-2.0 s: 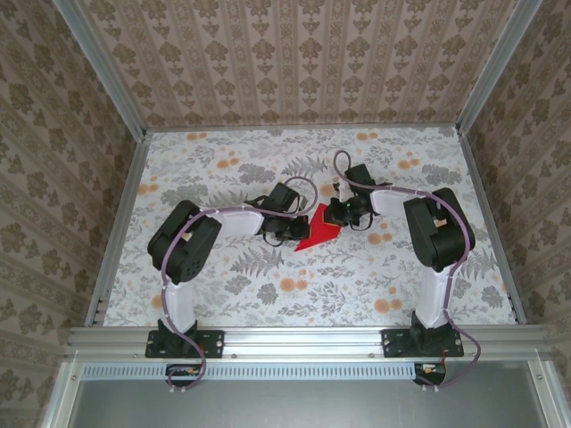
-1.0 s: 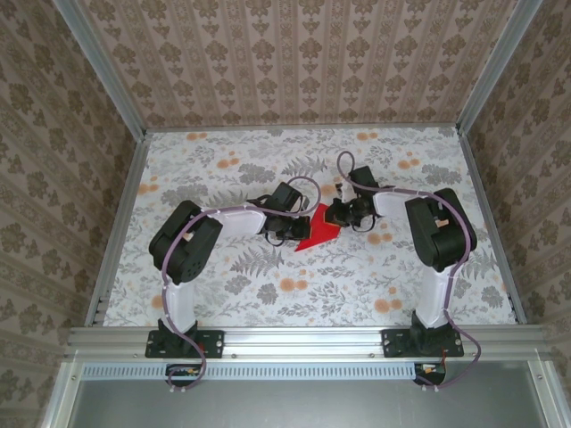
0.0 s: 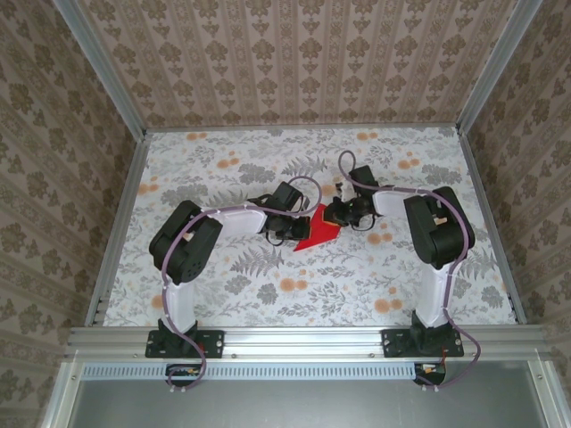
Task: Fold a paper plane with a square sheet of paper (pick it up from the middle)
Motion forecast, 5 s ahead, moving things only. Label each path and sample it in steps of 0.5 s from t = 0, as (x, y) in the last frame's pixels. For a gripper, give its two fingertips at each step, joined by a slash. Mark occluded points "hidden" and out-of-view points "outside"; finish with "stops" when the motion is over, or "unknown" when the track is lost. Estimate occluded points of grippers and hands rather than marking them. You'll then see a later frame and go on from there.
red folded paper: (322, 226) (322, 226) (313, 233) stops
robot's left gripper: (305, 236)/(305, 236) (305, 236)/(305, 236) (295, 241)/(295, 241) (291, 240)/(292, 241) (300, 241)/(302, 241) (294, 240)/(294, 239) (289, 240)/(289, 240) (282, 243)/(282, 243) (270, 245)/(270, 245) (284, 236)/(284, 236) (286, 238)/(286, 238)
robot's right gripper: (324, 220)/(326, 221) (346, 204)/(348, 205) (317, 221)/(319, 222) (316, 230)/(318, 231) stops

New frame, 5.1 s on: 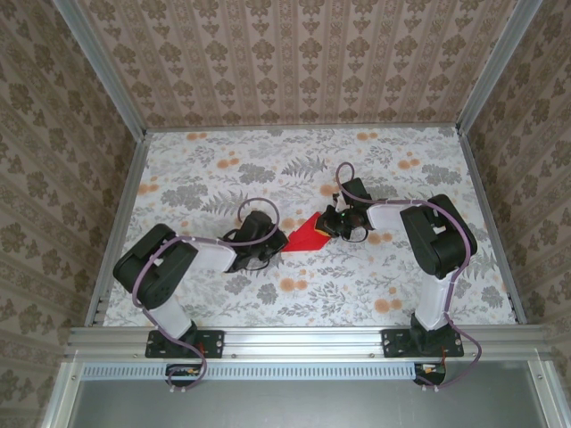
robot's left gripper: (284, 240)/(284, 240) (281, 242)/(281, 242) (281, 242)/(281, 242) (280, 242)/(280, 242) (283, 241)/(284, 240) (287, 243)/(287, 243) (286, 244)/(286, 244) (284, 244)/(284, 244) (284, 244)/(284, 244) (283, 244)/(283, 244) (267, 230)/(277, 225)
robot's right gripper: (317, 230)/(318, 231) (316, 228)/(317, 230) (297, 234)/(299, 234) (292, 242)/(293, 243) (294, 240)/(295, 241) (294, 240)/(295, 241) (295, 240)/(296, 241) (293, 235)/(295, 236) (307, 232)/(308, 233) (340, 217)/(341, 217) (316, 220)/(322, 223)

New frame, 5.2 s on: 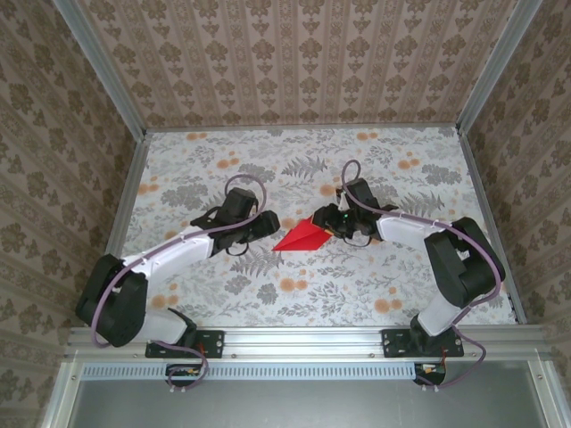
red folded paper: (308, 235) (308, 235) (306, 234) (305, 234) (301, 213) (294, 198) (291, 197) (280, 196) (261, 196) (247, 211) (257, 228)
robot's left gripper: (256, 229)/(274, 223) (226, 218)/(253, 208) (221, 218)/(248, 207) (227, 220)/(252, 209) (240, 217)/(261, 205) (268, 204)/(278, 198) (280, 200)/(283, 198) (280, 195)/(280, 195) (253, 194)/(254, 194) (237, 211)/(239, 212) (255, 220)/(278, 216)
robot's right gripper: (313, 222)/(322, 227) (318, 223)/(327, 232) (312, 219)/(319, 229) (305, 220)/(308, 225) (303, 205)/(304, 206) (295, 186)/(295, 187) (292, 190)/(292, 191) (295, 189)/(298, 194) (322, 186)/(341, 195) (339, 195)/(362, 206) (333, 208)/(355, 219)

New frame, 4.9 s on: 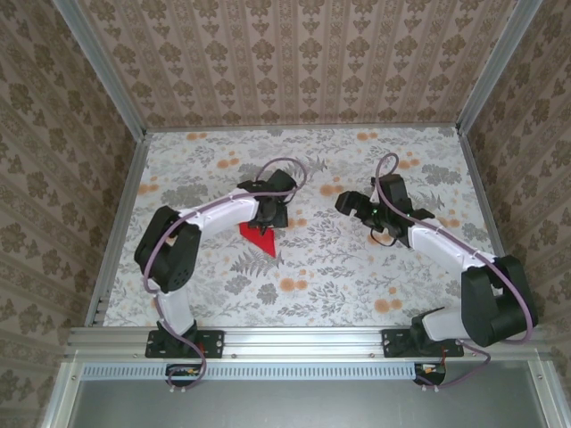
red folded paper: (258, 228) (256, 226) (259, 227) (265, 230) (278, 237) (279, 237) (285, 235) stops
robot's left gripper: (258, 221)/(277, 220) (214, 219)/(240, 205) (202, 232)/(226, 216) (207, 231)/(231, 215) (222, 237)/(244, 220) (240, 241)/(255, 225) (262, 248)/(274, 235) (270, 245)/(277, 236) (279, 236)/(279, 236) stops
robot's right gripper: (338, 204)/(360, 215) (274, 233)/(289, 234) (255, 239)/(265, 239) (272, 248)/(281, 247) (279, 237)/(287, 238) (285, 240)/(292, 243) (290, 237)/(296, 241) (291, 236)/(296, 240) (290, 234)/(298, 239) (295, 241)/(308, 236) (286, 257)/(296, 242)

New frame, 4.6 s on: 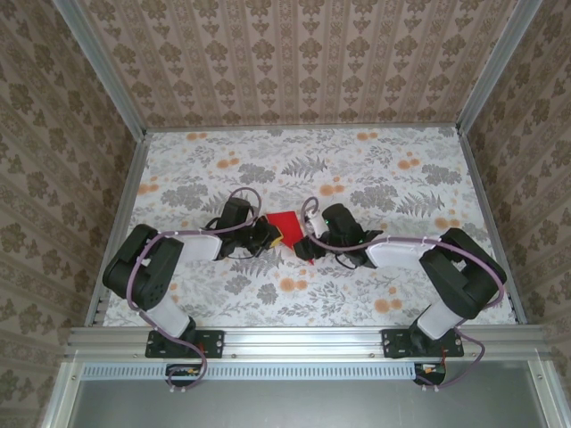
robot's left gripper: (281, 237)/(281, 237) (280, 238)/(280, 238) (280, 238)/(280, 238) (272, 236)/(277, 231) (249, 227)/(260, 213) (256, 238)/(267, 226) (267, 235)/(276, 227) (270, 234)/(279, 227) (274, 233)/(282, 226) (281, 235)/(286, 231) (283, 235)/(287, 231)
robot's right gripper: (294, 246)/(307, 238) (286, 257)/(295, 242) (286, 249)/(291, 241) (288, 246)/(289, 245) (288, 243)/(288, 243) (290, 238)/(290, 238) (285, 238)/(286, 238) (288, 239)/(288, 239) (291, 239)/(291, 239) stops

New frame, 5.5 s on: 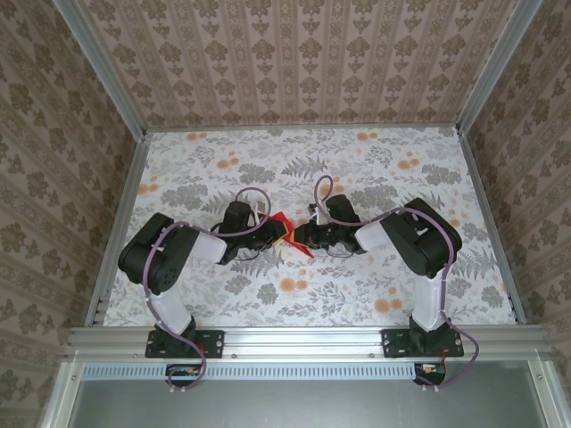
robot's right gripper: (291, 239)/(293, 240) (293, 240)/(294, 240) (292, 240)/(293, 240) (292, 240)/(293, 241) (292, 240)/(293, 241) (294, 244)/(298, 245) (298, 248)/(302, 249) (299, 245)/(299, 245) stops

